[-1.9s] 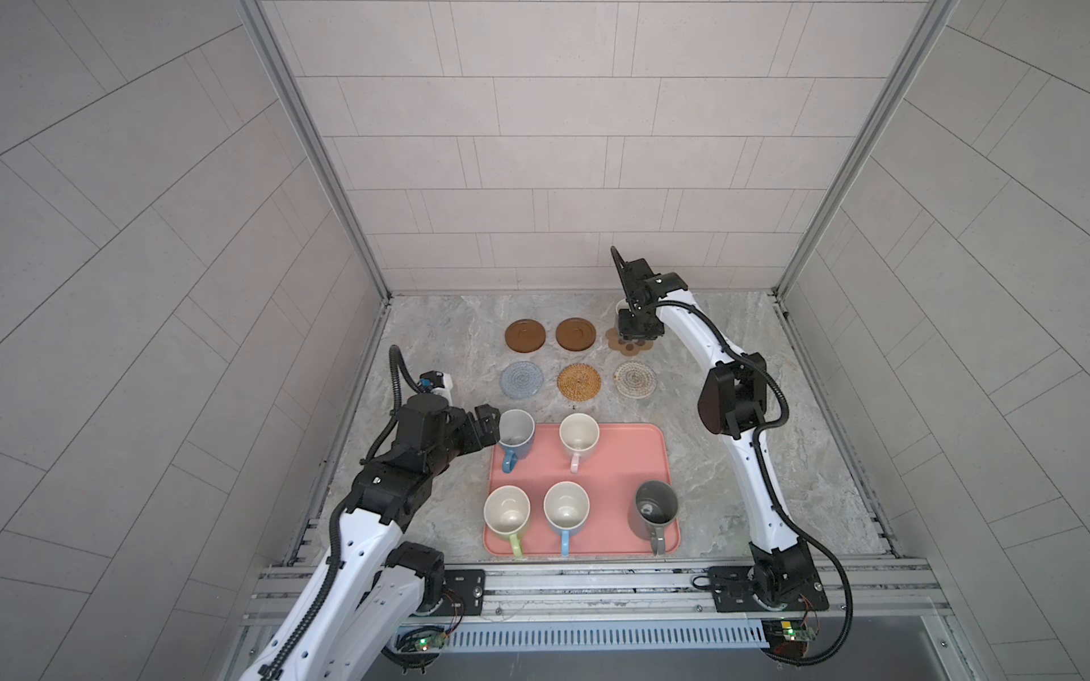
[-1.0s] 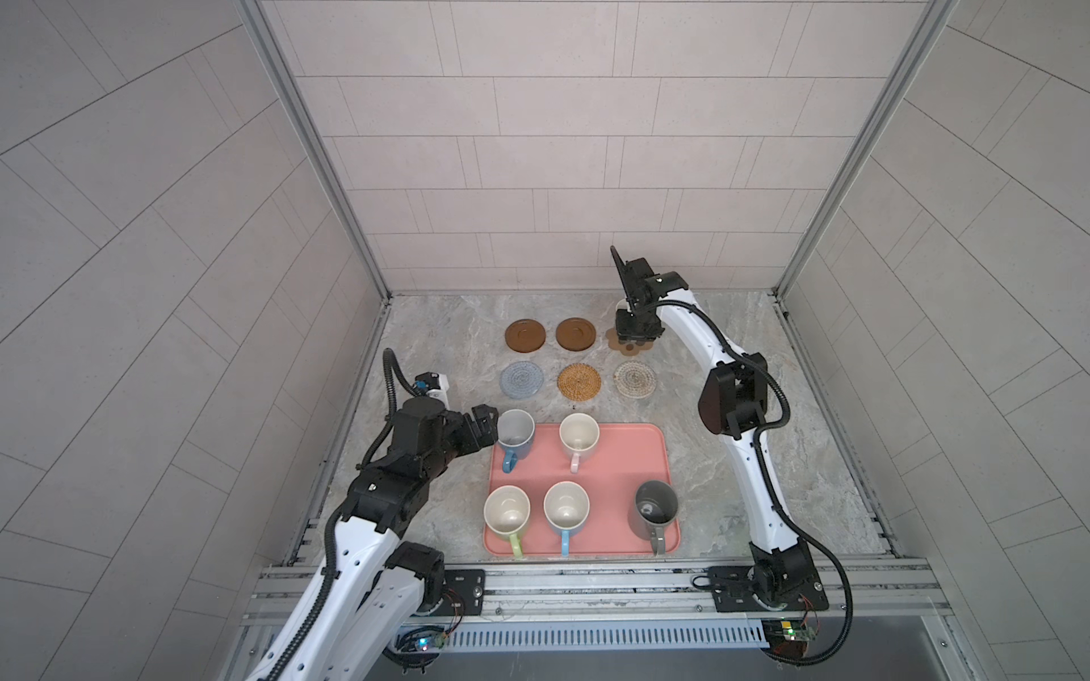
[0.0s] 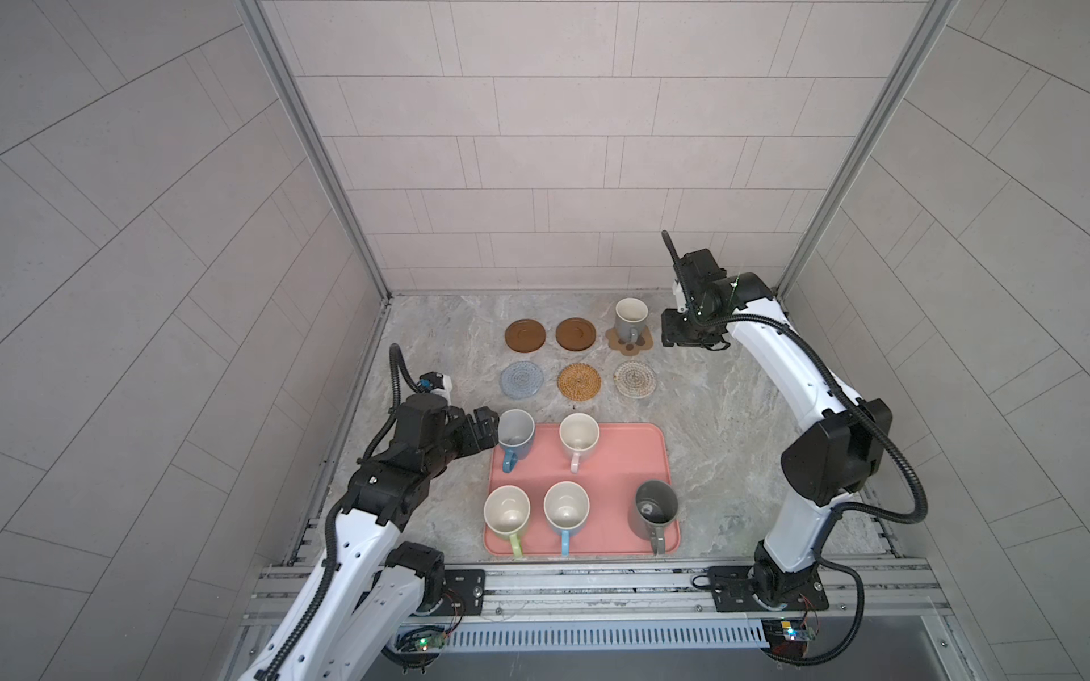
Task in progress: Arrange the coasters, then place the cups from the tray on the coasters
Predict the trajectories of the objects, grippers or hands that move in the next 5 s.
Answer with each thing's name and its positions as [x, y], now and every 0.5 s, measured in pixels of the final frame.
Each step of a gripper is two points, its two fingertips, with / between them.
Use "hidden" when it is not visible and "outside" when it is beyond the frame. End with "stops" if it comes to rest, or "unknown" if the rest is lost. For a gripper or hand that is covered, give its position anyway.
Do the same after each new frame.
right gripper: [664, 342]/[678, 342] [681, 380]/[692, 375] [698, 417]/[707, 409] [676, 424]/[685, 416] [628, 437]/[640, 432] [578, 455]/[594, 454] [565, 463]/[582, 461] stops

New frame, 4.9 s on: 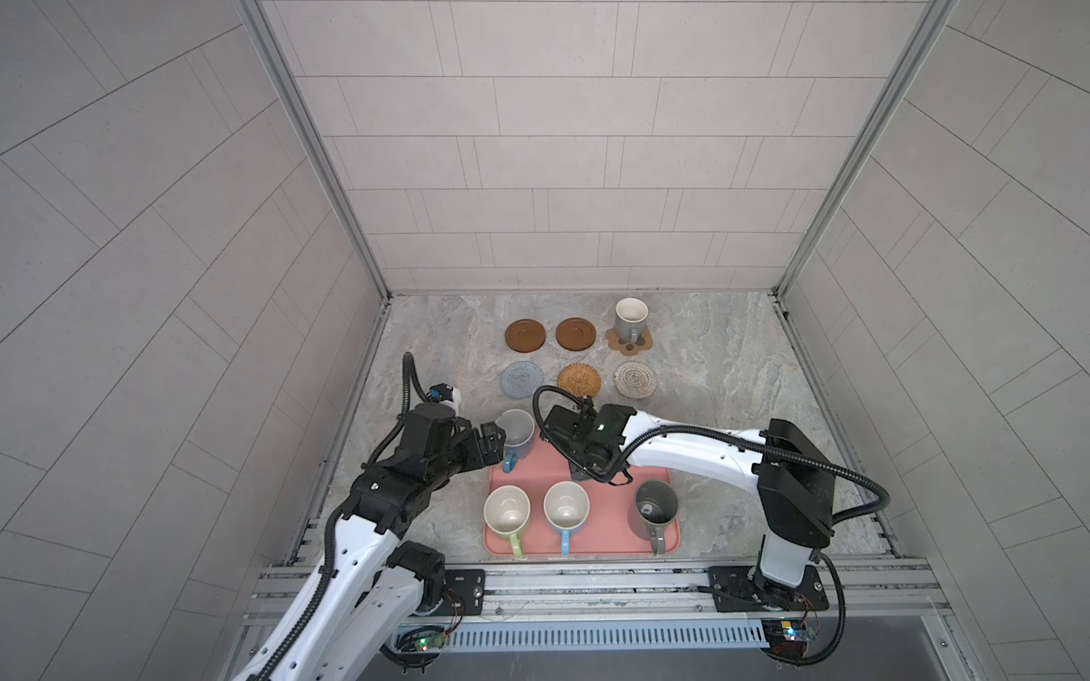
right gripper: [571, 466]/[582, 466] [572, 465]/[579, 465] [572, 464]/[579, 464] [572, 463]/[579, 463] [572, 460]/[579, 460] [571, 450]/[578, 450] [570, 431]/[576, 431] [568, 406]/[574, 406] [567, 386]/[574, 386] [567, 371]/[574, 371] [567, 361]/[574, 361]

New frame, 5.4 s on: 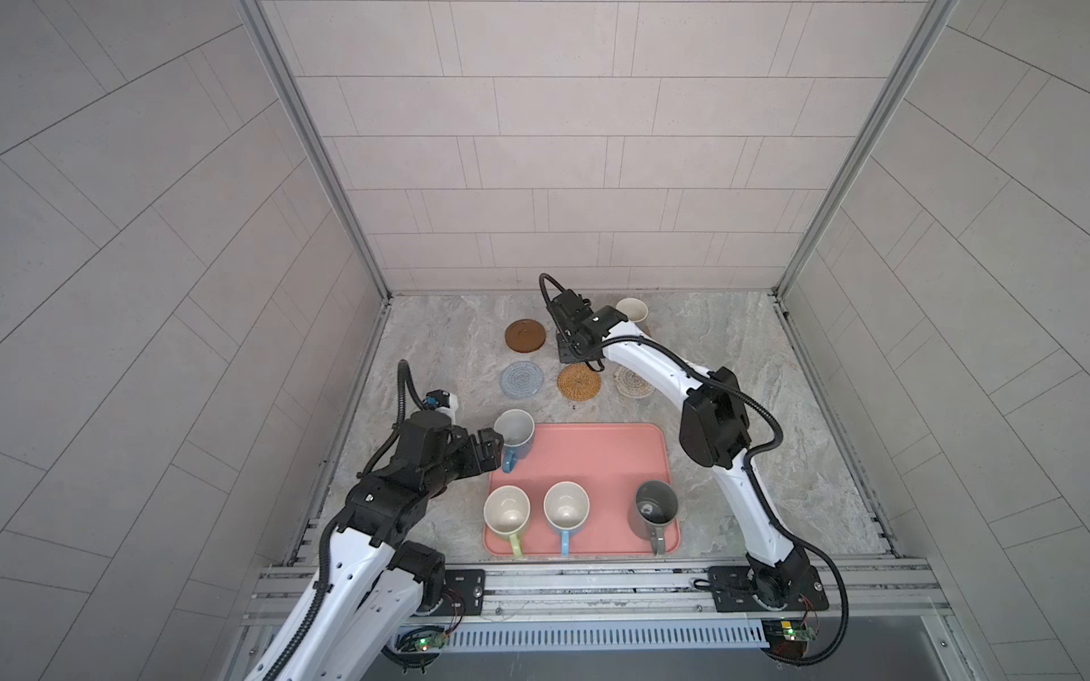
right gripper: [567, 354]/[574, 354] [569, 350]/[576, 350] [570, 345]/[577, 345] [571, 343]/[577, 343] [571, 342]/[577, 342] [571, 341]/[577, 341] [571, 339]/[578, 339] [572, 337]/[582, 337] [575, 334]/[588, 334] stops

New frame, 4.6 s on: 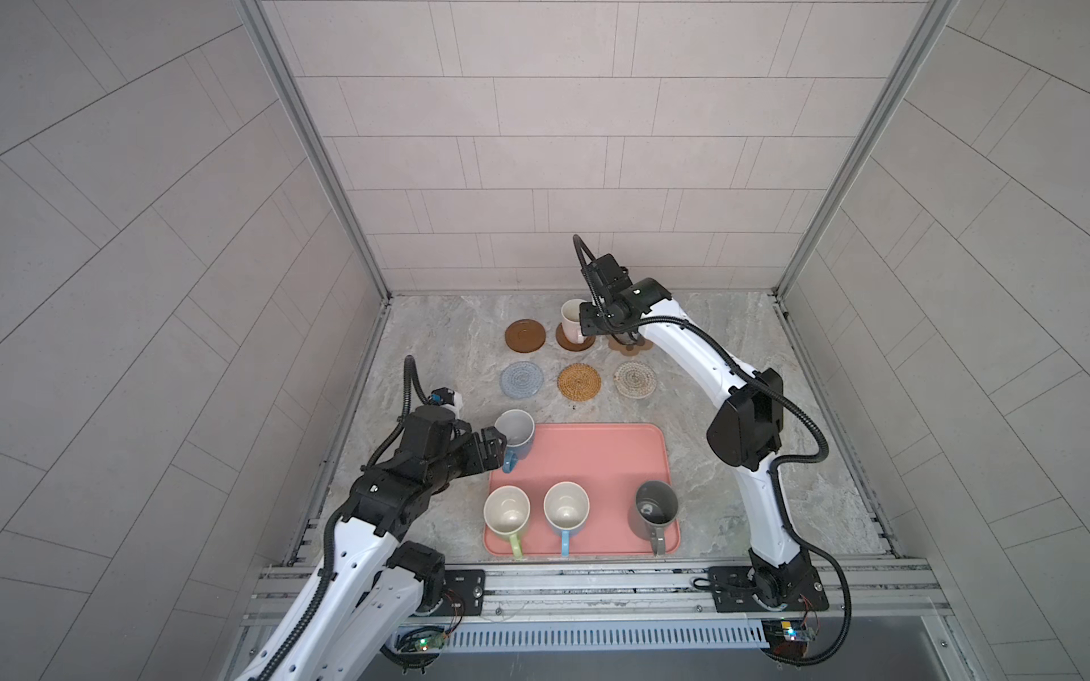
right gripper: [582, 332]/[598, 332] [579, 334]/[593, 334] [574, 332]/[586, 334] [571, 333]/[582, 335] [570, 335]/[580, 336] [580, 338]/[591, 339] [605, 351]/[615, 353] [631, 375]/[641, 375] [651, 388]/[660, 385] [671, 402]/[680, 395] [679, 403]/[687, 396]

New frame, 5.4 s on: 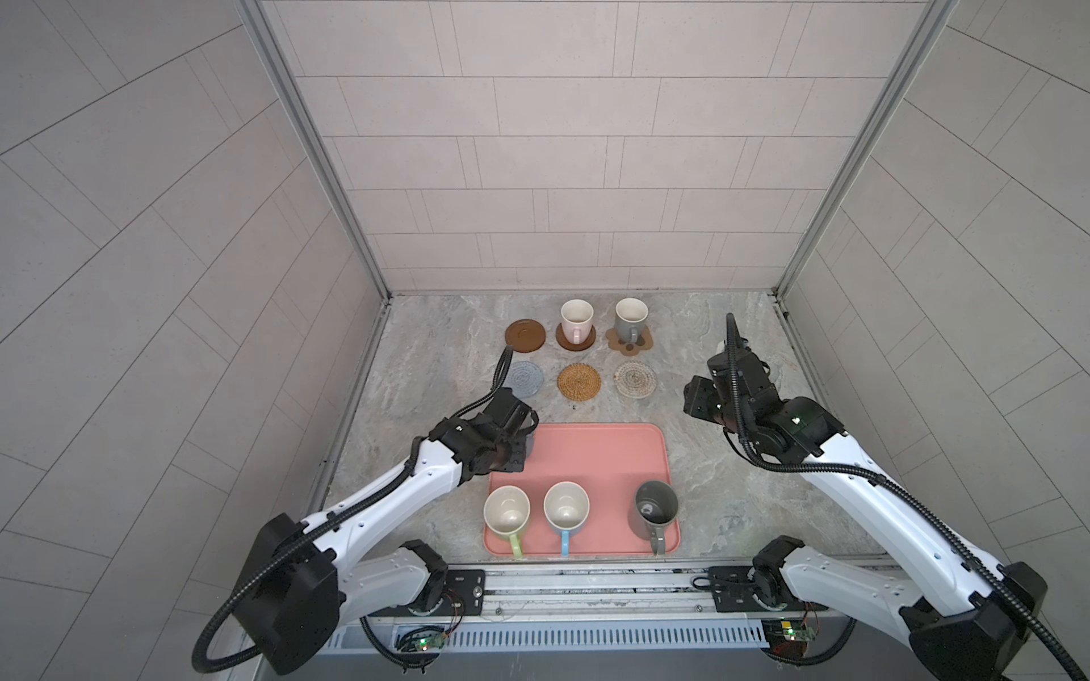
left gripper: [508, 460]/[514, 461] [508, 455]/[514, 456] [513, 429]/[520, 431] [514, 395]/[521, 397] [517, 362]/[524, 364] [518, 339]/[525, 341] stops
right gripper: [685, 409]/[693, 402] [690, 412]/[698, 405] [693, 413]/[702, 406] [701, 420]/[709, 413] [706, 425]/[715, 418] [708, 427]/[717, 420] stops

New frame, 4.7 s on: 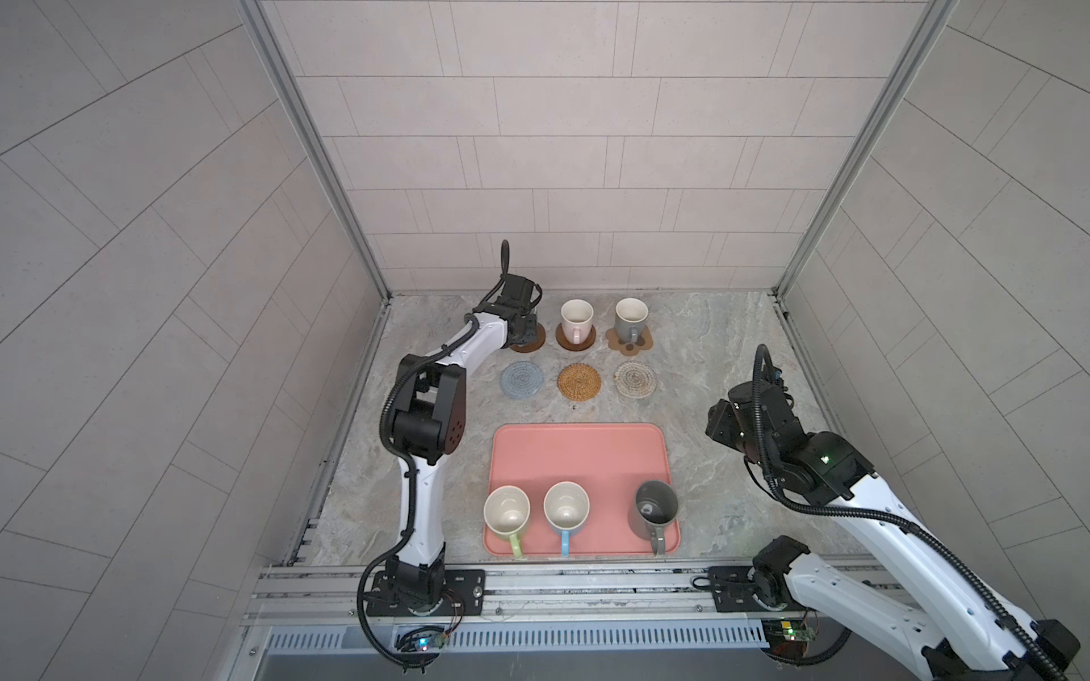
left gripper: [523, 334]/[530, 335] [525, 335]/[532, 336] [526, 336]/[533, 338] [526, 337]/[533, 339] [526, 338]/[533, 339] [526, 339]/[533, 340] [526, 339]/[533, 340] [526, 339]/[534, 340] [523, 339]/[536, 340] [519, 334]/[536, 335] [506, 354]/[523, 356]
right gripper: [708, 432]/[717, 426] [709, 434]/[718, 428] [710, 436]/[719, 430] [710, 438]/[719, 431] [711, 438]/[719, 431] [712, 438]/[720, 431] [712, 438]/[721, 431] [714, 438]/[722, 431] [715, 439]/[724, 432] [715, 443]/[724, 436] [698, 456]/[702, 443]

